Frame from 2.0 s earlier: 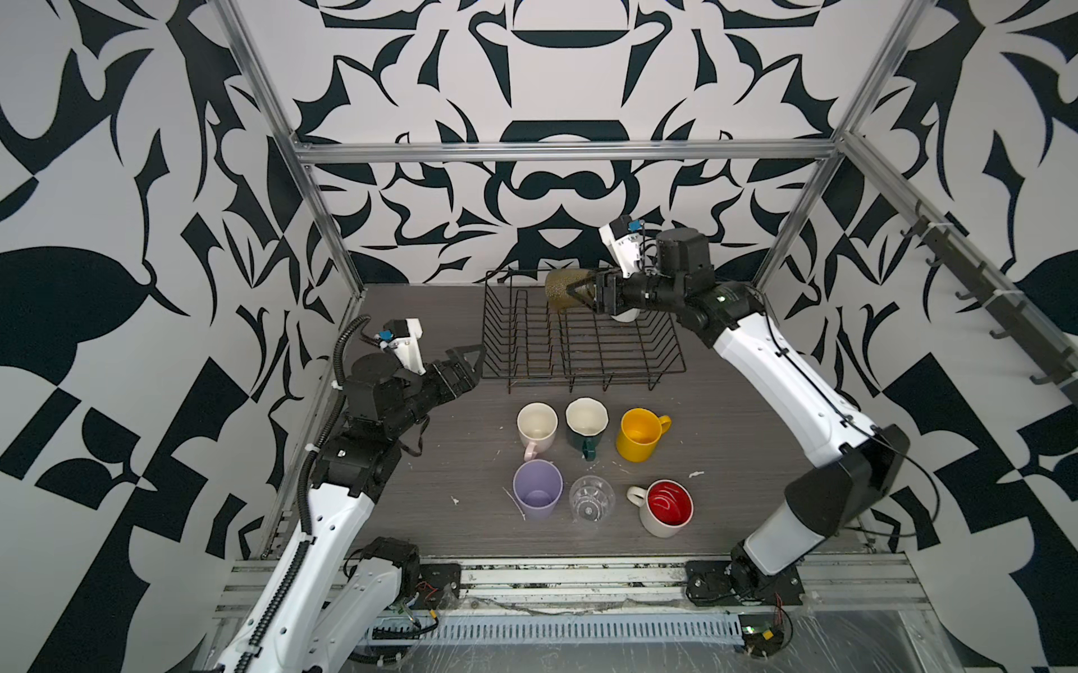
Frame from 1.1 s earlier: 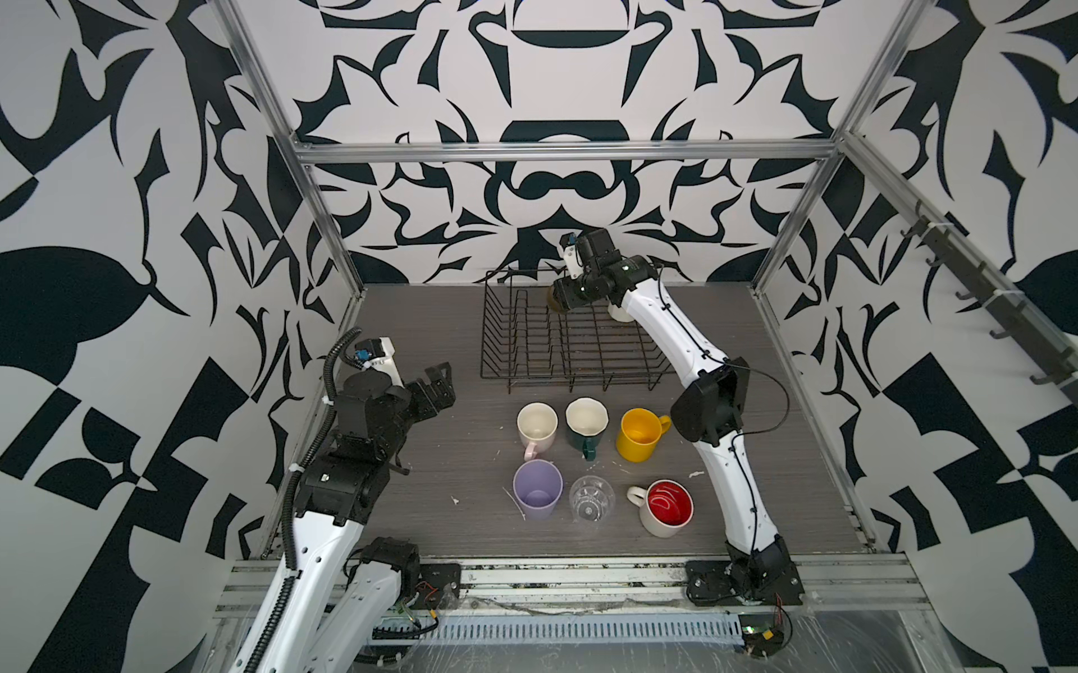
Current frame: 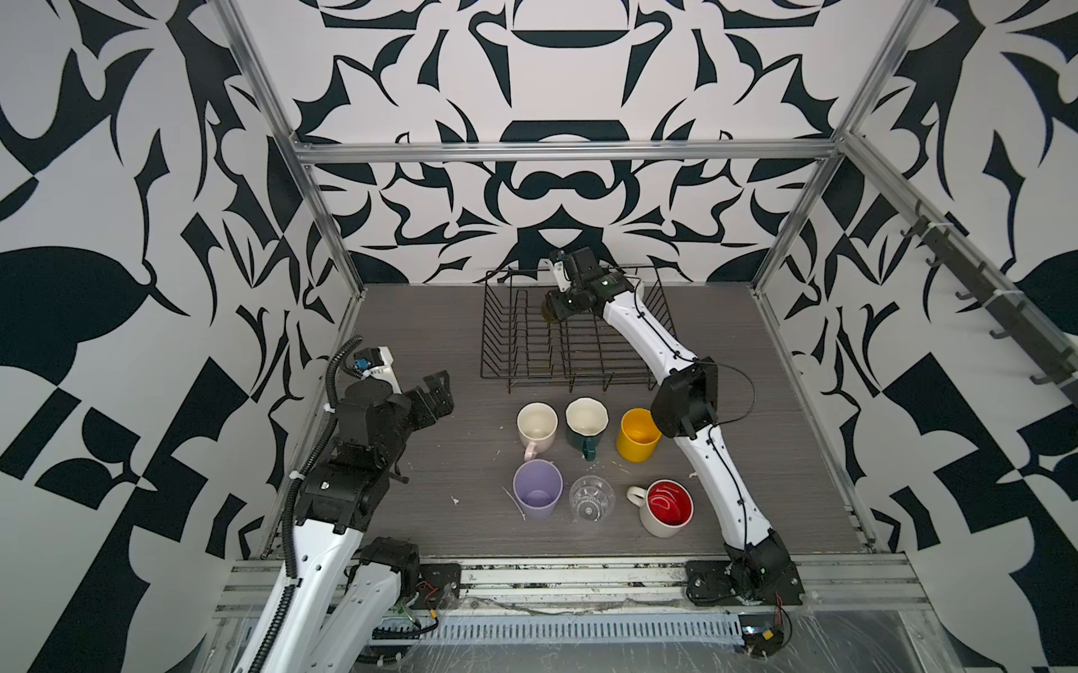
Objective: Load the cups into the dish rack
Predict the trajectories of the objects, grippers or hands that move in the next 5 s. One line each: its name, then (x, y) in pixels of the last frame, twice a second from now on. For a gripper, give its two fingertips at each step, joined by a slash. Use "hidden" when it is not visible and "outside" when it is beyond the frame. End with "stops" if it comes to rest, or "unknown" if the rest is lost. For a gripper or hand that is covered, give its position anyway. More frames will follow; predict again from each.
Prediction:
lavender plastic cup: (537, 488) (537, 488) (537, 488) (537, 488) (537, 488) (537, 488) (537, 488) (537, 488) (535, 491) (543, 455) (561, 394)
robot's left gripper: (402, 391)/(446, 374) (402, 393)/(446, 376) (402, 395)/(446, 377) (402, 395)/(445, 377) (401, 398)/(445, 379) (402, 396)/(446, 378) (400, 395)/(444, 377) (398, 395)/(442, 376) (397, 395)/(441, 376) (393, 391)/(438, 370) (435, 358)/(473, 357)
robot's right gripper: (547, 305)/(568, 297) (545, 306)/(568, 297) (542, 307)/(568, 297) (540, 306)/(566, 297) (552, 294)/(580, 285) (571, 368)/(598, 354) (565, 446)/(588, 428) (547, 479)/(566, 465) (550, 477)/(553, 474) (551, 460)/(553, 458) (596, 382)/(598, 382)

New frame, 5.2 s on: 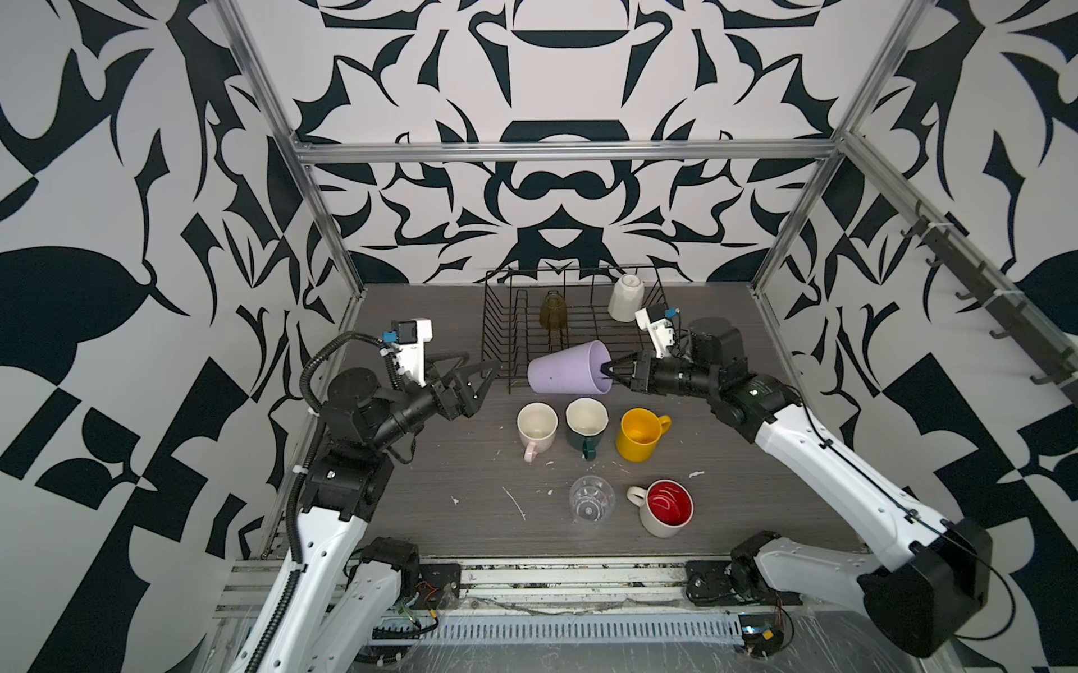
lavender plastic cup: (569, 370) (558, 360) (544, 364) (532, 366) (524, 367) (523, 368) (517, 359) (505, 330) (503, 312) (509, 310) (515, 307)
robot's left gripper: (470, 353)/(499, 363) (501, 358)/(517, 376) (509, 361)/(519, 377) (515, 364)/(523, 381) (520, 368)/(527, 384) (521, 371)/(526, 385) (509, 368)/(522, 385) (485, 331)/(512, 337) (478, 311)/(509, 309) (488, 304)/(518, 301) (496, 302)/(526, 302)
robot's right gripper: (602, 368)/(603, 368) (592, 356)/(592, 356) (577, 360)/(577, 360) (558, 359)/(558, 359) (551, 358)/(551, 358) (549, 361)/(549, 361) (561, 347)/(562, 350) (613, 340)/(631, 344) (637, 346)/(671, 350) (642, 353)/(678, 354) (646, 360)/(683, 359)

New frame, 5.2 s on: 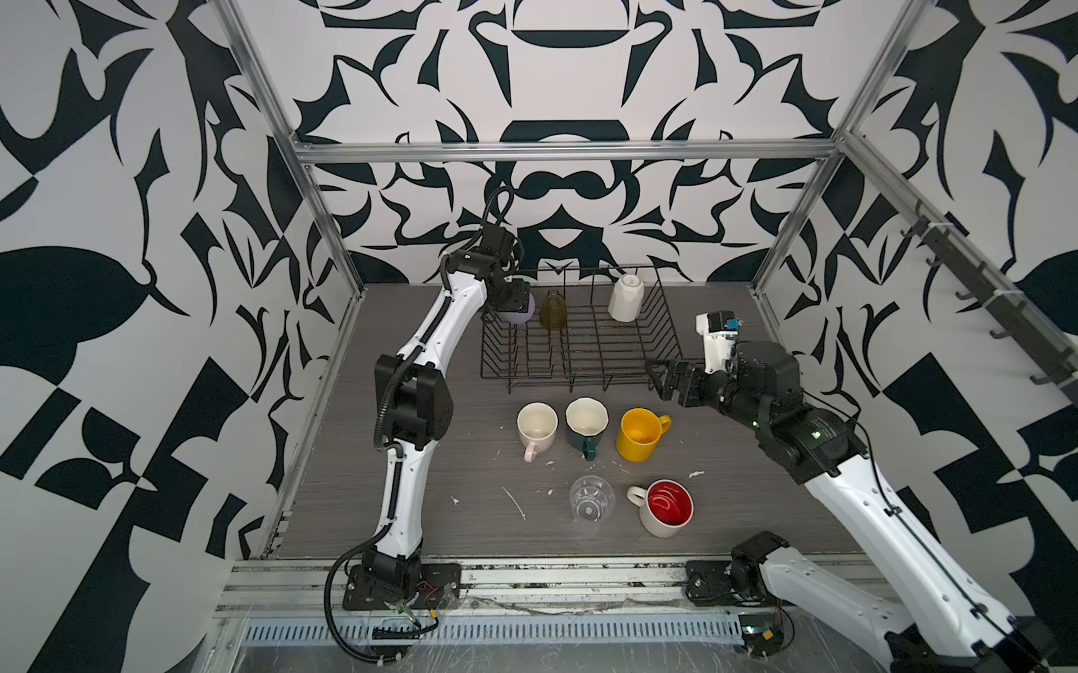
clear glass: (591, 500) (591, 500) (591, 500) (591, 500) (591, 500) (591, 500) (591, 500) (591, 500) (585, 498) (579, 469) (591, 379)
robot's left gripper: (496, 303)/(525, 304) (499, 310)/(528, 310) (498, 310)/(529, 311) (493, 310)/(531, 310) (469, 281)/(513, 277) (443, 328)/(485, 318) (430, 334)/(471, 321) (428, 335)/(469, 321) (426, 335)/(467, 321) (424, 330)/(466, 319) (466, 328)/(502, 332)
robot's right gripper: (646, 364)/(683, 363) (645, 368)/(681, 367) (644, 371)/(680, 370) (640, 375)/(673, 374) (627, 410)/(655, 403) (612, 469)/(635, 457) (599, 488)/(620, 476) (598, 489)/(611, 482) (599, 489)/(601, 488) (585, 466)/(587, 464) (609, 374)/(611, 374)

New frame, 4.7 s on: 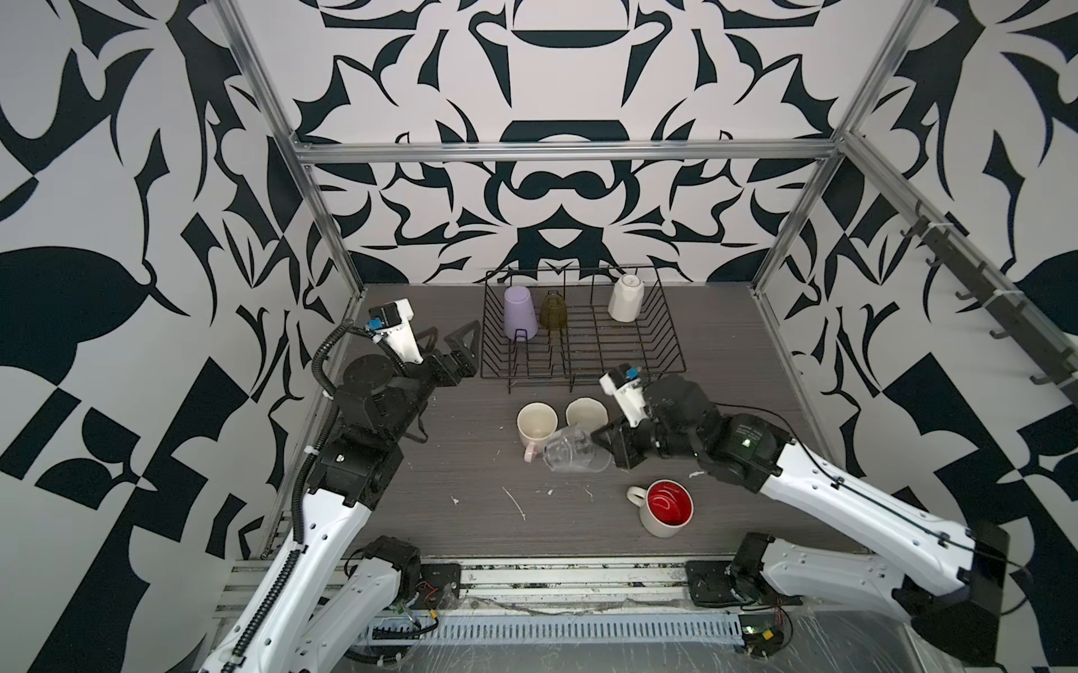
clear glass: (578, 451) (589, 367) (577, 351) (557, 356) (537, 361) (529, 362) (527, 362) (525, 363) (518, 353) (514, 331) (510, 325)
robot's left gripper: (437, 329)/(478, 323) (489, 333)/(521, 343) (515, 341)/(537, 361) (525, 346)/(540, 368) (532, 352)/(543, 374) (534, 355)/(543, 377) (534, 356)/(542, 374) (530, 357)/(540, 377) (521, 349)/(537, 369) (504, 327)/(533, 332) (493, 325)/(527, 324)
robot's right gripper: (593, 435)/(595, 434) (608, 355)/(609, 355) (595, 348)/(595, 349) (568, 355)/(568, 355) (547, 358)/(548, 358) (537, 357)/(537, 357) (535, 359)/(535, 359) (534, 358)/(534, 359) (559, 342)/(561, 345) (611, 352)/(640, 349) (626, 363)/(663, 359)

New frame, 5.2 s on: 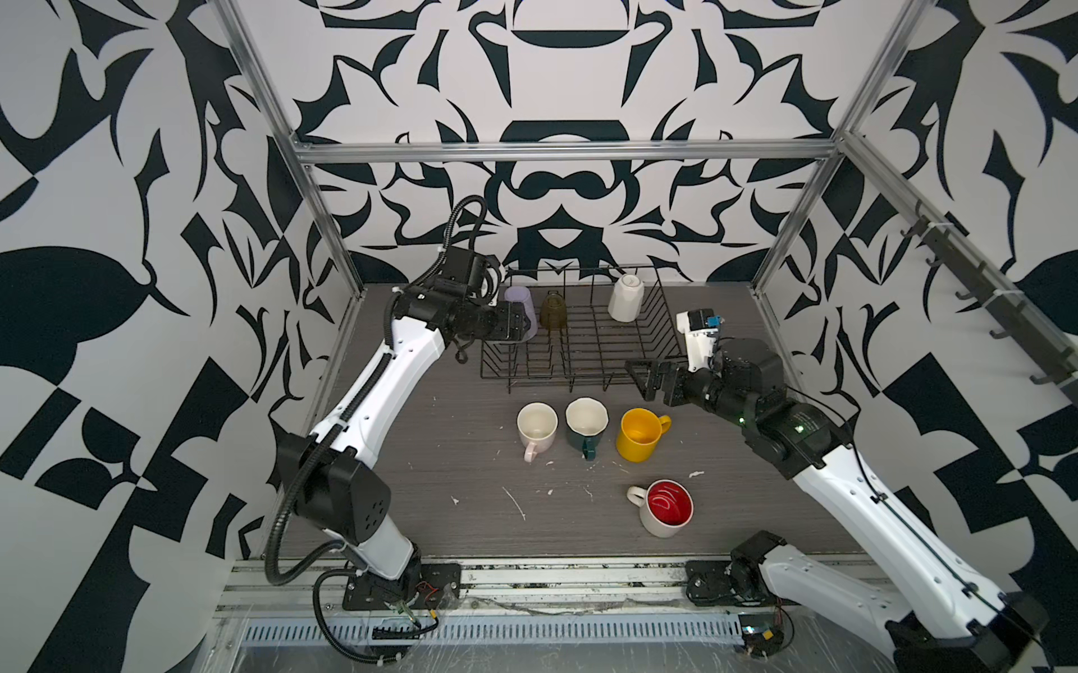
clear glass: (509, 323) (517, 333) (521, 339) (522, 342) stops
white mug with red interior: (664, 508) (664, 508) (664, 508) (664, 508) (664, 508) (664, 508) (664, 508) (664, 508) (662, 507) (657, 502) (639, 472)
robot's left gripper: (494, 325)/(529, 325) (499, 336)/(533, 340) (502, 341)/(534, 348) (503, 349)/(534, 357) (500, 350)/(537, 359) (497, 341)/(537, 350) (480, 300)/(526, 305) (456, 296)/(507, 299) (443, 308)/(494, 309) (429, 317)/(481, 316) (422, 323)/(472, 317)
robot's right gripper: (627, 364)/(664, 360) (627, 369)/(664, 365) (626, 372)/(664, 368) (626, 374)/(663, 370) (626, 375)/(663, 371) (631, 382)/(668, 379) (666, 431)/(697, 430) (673, 489)/(701, 487) (678, 500)/(700, 501) (677, 499)/(681, 499) (663, 475)/(666, 475)

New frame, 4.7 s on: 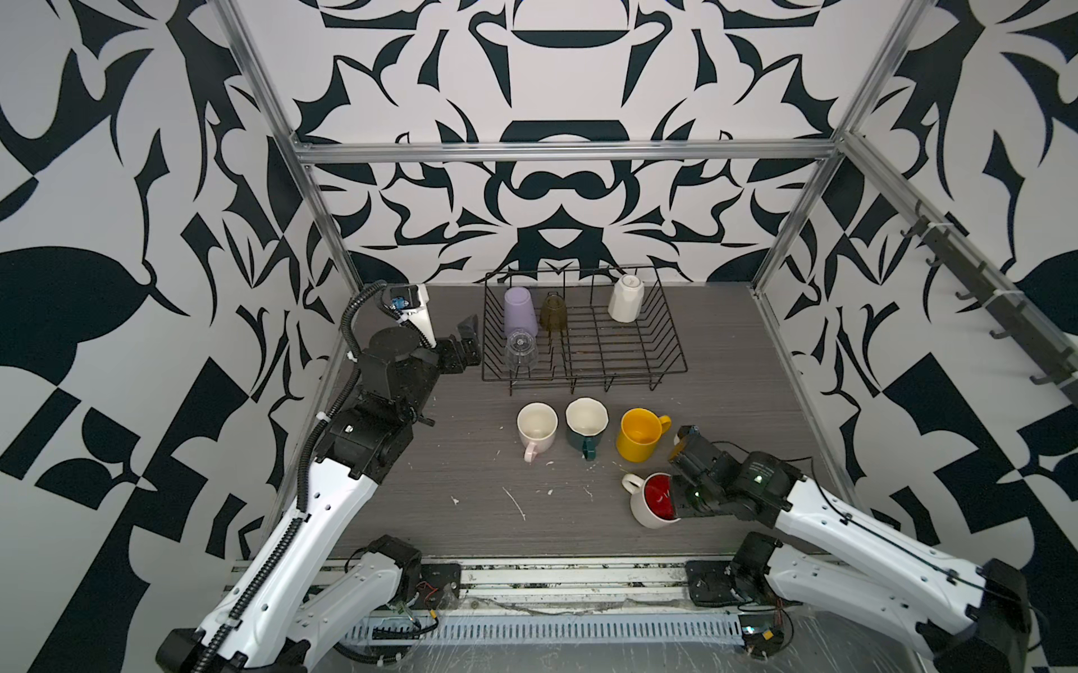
white mug with red interior: (655, 500) (625, 447) (595, 394) (583, 383) (571, 372) (559, 362) (541, 363) (533, 364) (526, 365) stops
robot's left gripper: (423, 321)/(475, 317) (440, 322)/(486, 322) (499, 331)/(529, 355) (521, 346)/(540, 374) (523, 347)/(541, 374) (526, 348)/(542, 377) (532, 352)/(543, 381) stops
robot's right gripper: (677, 497)/(681, 497) (641, 464)/(644, 464) (610, 400)/(612, 401) (584, 369)/(584, 371) (579, 364)/(579, 365) (565, 369)/(565, 370) (548, 370)/(548, 371) (537, 371)/(537, 372) (532, 370)/(532, 371) stops

